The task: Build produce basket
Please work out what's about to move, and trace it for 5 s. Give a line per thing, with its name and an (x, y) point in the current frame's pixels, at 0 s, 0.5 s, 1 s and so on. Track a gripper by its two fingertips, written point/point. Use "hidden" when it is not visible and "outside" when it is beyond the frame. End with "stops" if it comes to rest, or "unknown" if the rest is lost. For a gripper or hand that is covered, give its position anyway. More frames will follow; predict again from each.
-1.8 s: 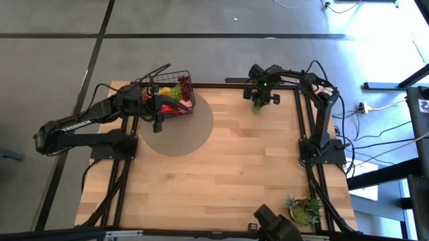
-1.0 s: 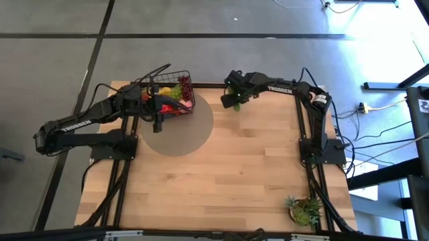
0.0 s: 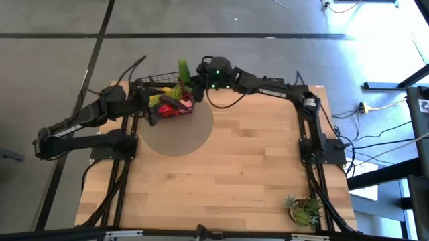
green cucumber: (185, 75) (174, 81) (176, 82) (174, 85) (169, 94) (167, 99) (165, 100) (163, 100) (161, 100) (153, 95) (151, 92)
robot's left gripper: (166, 92)/(169, 100) (157, 88)/(161, 96) (157, 90)/(161, 98) (153, 85)/(159, 93) (156, 88)/(161, 95) (162, 89)/(167, 96) (167, 90)/(171, 98) (168, 91)/(170, 95) (167, 90)/(169, 93) (156, 83)/(158, 86) (148, 78)/(151, 80)
robot's right gripper: (186, 83)/(188, 80) (173, 87)/(175, 84) (175, 89)/(176, 85) (173, 93)/(174, 89) (169, 100)/(170, 96) (166, 107)/(166, 102) (165, 110)/(165, 105) (164, 109)/(165, 104) (163, 104)/(164, 97) (164, 95)/(166, 87) (164, 87)/(165, 79)

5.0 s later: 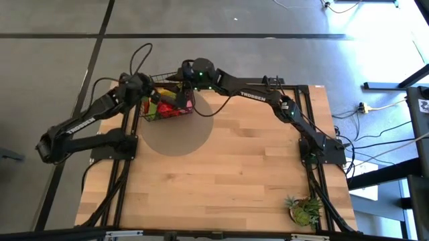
robot's left gripper: (148, 78)/(151, 80) (150, 80)/(153, 82) (151, 81)/(156, 84) (150, 81)/(156, 84) (157, 85)/(161, 88) (158, 81)/(158, 81) (142, 85)/(142, 85) (121, 97)/(121, 97) (125, 107)/(125, 107) (128, 103)/(128, 103) (141, 99)/(141, 99)
robot's right gripper: (164, 87)/(165, 79) (163, 89)/(165, 80) (164, 88)/(166, 80) (168, 82)/(170, 74) (174, 74)/(176, 66) (199, 66)/(199, 65) (237, 60)/(237, 60) (266, 74)/(266, 74) (283, 81)/(283, 81) (297, 97)/(297, 97) (308, 107)/(308, 107)

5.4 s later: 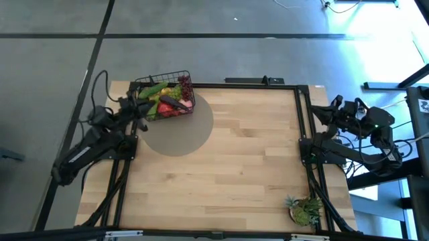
robot's left gripper: (155, 101)/(155, 101) (166, 117)/(166, 117) (166, 128)/(166, 128) (165, 134)/(165, 134) stops
robot's right gripper: (308, 107)/(308, 107) (303, 110)/(303, 110) (281, 125)/(281, 125) (272, 137)/(272, 137) stops

